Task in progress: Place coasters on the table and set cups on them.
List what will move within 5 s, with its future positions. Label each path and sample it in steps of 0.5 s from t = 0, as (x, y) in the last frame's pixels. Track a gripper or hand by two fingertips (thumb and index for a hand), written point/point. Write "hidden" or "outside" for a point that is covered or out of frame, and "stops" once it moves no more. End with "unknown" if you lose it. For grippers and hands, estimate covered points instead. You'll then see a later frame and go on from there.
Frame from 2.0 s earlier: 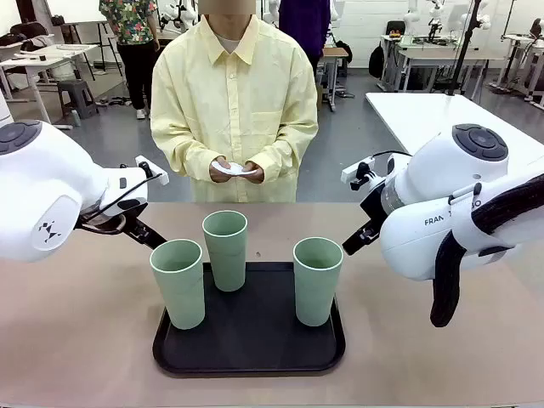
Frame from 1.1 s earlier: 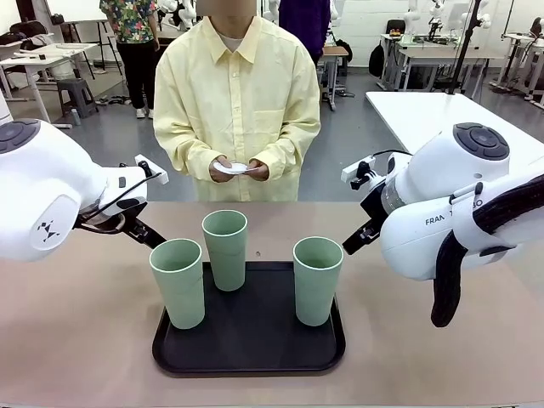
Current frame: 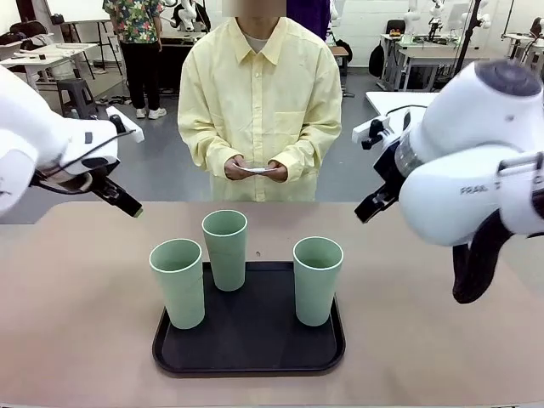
white paper coaster: (259, 170) (253, 170) (251, 167) (250, 167) (250, 166) (251, 166) (250, 165) (254, 163) (261, 181) (257, 212) (255, 231)
white paper coaster: (253, 170) (248, 169) (246, 166) stops
white paper coaster: (251, 169) (246, 169) (244, 166) stops
hand on the left: (245, 167)/(252, 173) (239, 165)/(246, 173) (236, 162)/(243, 169) (236, 162)/(243, 169) (236, 162)/(243, 169) (236, 161)/(244, 169) (236, 161)/(243, 168) (237, 161)/(243, 167) (232, 165)/(239, 172) stops
hand on the right: (268, 167)/(261, 173) (263, 167)/(258, 173) (265, 166)/(261, 172) (264, 166)/(260, 172) (263, 165)/(259, 171) (263, 164)/(258, 170) (261, 163)/(256, 170) (266, 159)/(258, 168) (272, 178)/(268, 185) (265, 210)/(270, 213) (264, 206)/(277, 209)
robot's left gripper: (138, 213)/(109, 191) (115, 245)/(87, 222) (116, 245)/(87, 223) (81, 192)/(71, 208) (27, 199)/(28, 232) (4, 198)/(3, 234) (10, 202)/(7, 238) stops
robot's right gripper: (394, 198)/(362, 218) (437, 225)/(398, 249) (429, 231)/(391, 249) (444, 221)/(431, 203) (516, 259)/(517, 221) outside outside stops

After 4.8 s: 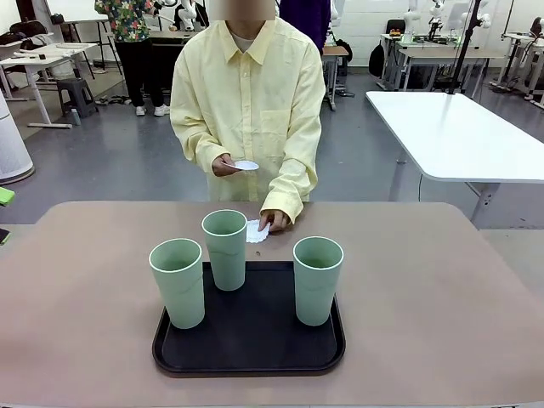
hand on the right: (260, 229)/(271, 229) (269, 173)/(286, 178) (244, 161)/(241, 168) (239, 162)/(236, 169) (246, 162)/(244, 169) (252, 162)/(251, 169) (255, 163)/(252, 169) (257, 163)/(253, 169) (259, 162)/(254, 169) stops
robot's right gripper: outside outside outside (488, 212)/(488, 222) (451, 216)/(449, 228) (448, 212)/(452, 230) (426, 210)/(443, 239) (420, 221)/(434, 248) (424, 220)/(439, 247) (404, 243)/(422, 273) (377, 252)/(391, 286)

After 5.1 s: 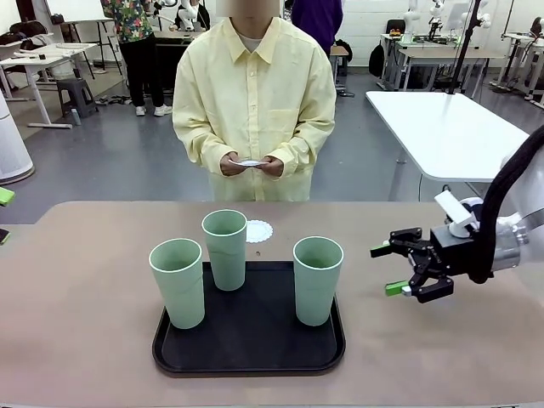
light green cup: (316, 280) (316, 280) (316, 280) (316, 280) (316, 280) (316, 280) (316, 280) (316, 280) (316, 280) (317, 280) (318, 253)
robot's right gripper: (371, 256)/(385, 290) (350, 272)/(365, 305) (342, 271)/(355, 303) (342, 271)/(356, 303) (339, 272)/(352, 304) (331, 267)/(341, 298) (319, 272)/(330, 303) (311, 275)/(324, 306) (301, 279)/(312, 305) (300, 277)/(312, 304) (301, 256)/(313, 282)

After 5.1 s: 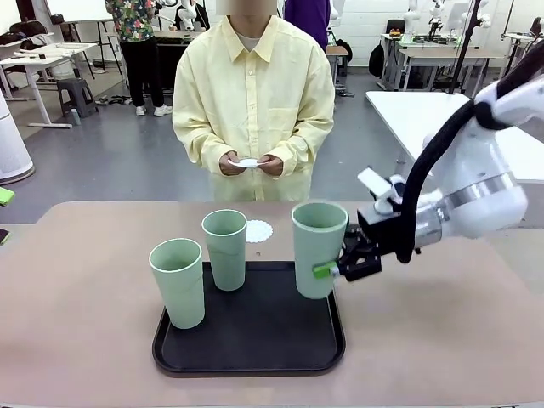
light green cup: (318, 248) (298, 179) (296, 181) (300, 161) (288, 153) (286, 148) (285, 147) (274, 169) (265, 184) (256, 189) (252, 192)
robot's right gripper: (300, 243)/(312, 269) (283, 182)/(292, 202) (281, 183)/(289, 202) (287, 165)/(293, 181) (276, 156)/(282, 167) (273, 150)/(279, 161) (273, 150)/(278, 161) (260, 178)/(264, 189) (261, 184)/(264, 195) (249, 190)/(251, 201) (245, 194)/(247, 205)

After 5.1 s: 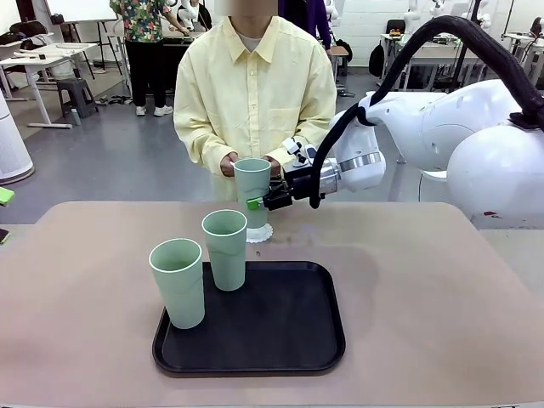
light green cup: (252, 192) (252, 193) (252, 197) (252, 204) stops
robot's right gripper: (245, 194)/(247, 205) (245, 195)/(247, 206) (243, 198)/(246, 211) (245, 204)/(248, 217) (244, 204)/(247, 217) (245, 204)/(249, 219) (246, 206)/(249, 220) (249, 207)/(253, 221) (253, 207)/(257, 220) (259, 205)/(263, 218) (273, 200)/(276, 212)

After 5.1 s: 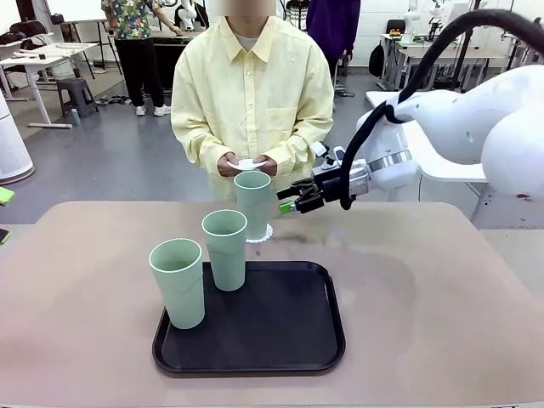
white paper coaster: (249, 164) (249, 163) (249, 163) (250, 163) (251, 164) (251, 164) (251, 165) (252, 165) (254, 166) (282, 173) (317, 182)
hand on the right: (254, 161)/(255, 169) (254, 161)/(255, 168) (255, 161)/(255, 168) (255, 161)/(255, 168) (256, 161)/(256, 169) (256, 161)/(256, 169) (258, 161)/(257, 169) (259, 162)/(258, 169) (263, 163)/(260, 170) (290, 170)/(289, 177) (323, 179)/(325, 185)
robot's right gripper: (278, 198)/(280, 210) (325, 181)/(310, 188) (358, 199)/(334, 207) (365, 194)/(334, 201) (366, 195)/(336, 202) (366, 195)/(336, 202) (374, 193)/(346, 190) (458, 221)/(447, 195) (477, 243)/(472, 210) (491, 240)/(501, 206) (498, 236)/(511, 203)

